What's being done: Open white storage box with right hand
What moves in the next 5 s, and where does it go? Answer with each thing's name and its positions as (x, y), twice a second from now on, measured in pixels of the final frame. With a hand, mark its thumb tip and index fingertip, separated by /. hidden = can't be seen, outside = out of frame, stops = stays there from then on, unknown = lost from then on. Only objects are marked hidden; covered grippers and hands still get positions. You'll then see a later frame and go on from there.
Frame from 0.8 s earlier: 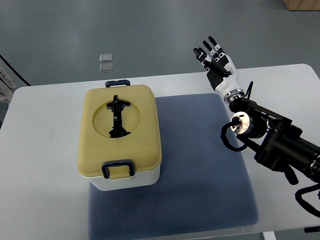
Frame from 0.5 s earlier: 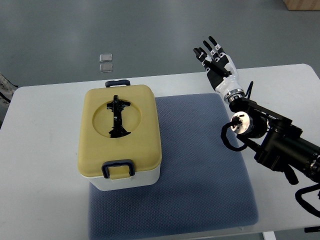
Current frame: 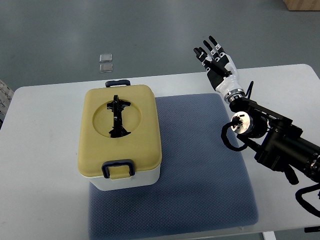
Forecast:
yellow lid with black handle: (119, 128) (119, 128) (119, 128) (119, 128) (119, 128) (119, 128) (120, 129) (122, 129) (124, 130) (126, 130) (128, 116)
white and black robot hand: (197, 53)/(210, 37) (199, 51)/(213, 36) (199, 51)/(213, 35) (200, 50)/(214, 34) (187, 60)/(186, 42) (164, 77)/(136, 55) (144, 93)/(98, 69) (139, 100)/(105, 87) (134, 108)/(111, 105) (131, 114)/(116, 120) (130, 100)/(112, 104)
bystander's hand: outside outside outside outside outside outside outside outside outside (8, 41)/(13, 46) (1, 46)/(2, 50)

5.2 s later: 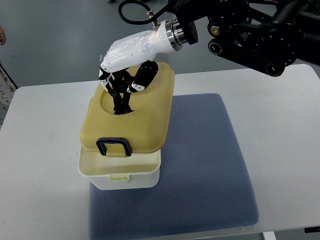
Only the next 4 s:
yellow lid with black handle: (128, 106) (172, 79) (210, 78) (209, 107) (203, 122) stops
white and black robot hand: (129, 90)/(111, 94) (176, 61)/(160, 62) (216, 62)/(202, 62) (217, 94)/(204, 91) (211, 113)/(195, 106) (211, 114)/(187, 87) (205, 79)/(206, 40) (234, 52)/(247, 25) (245, 51)/(258, 33)
bystander's hand: (1, 41)/(2, 45) outside outside (1, 41)/(2, 46) (1, 41)/(2, 46) (1, 41)/(5, 45) (6, 39)/(10, 42) (8, 37)/(13, 40) (6, 36)/(10, 40)

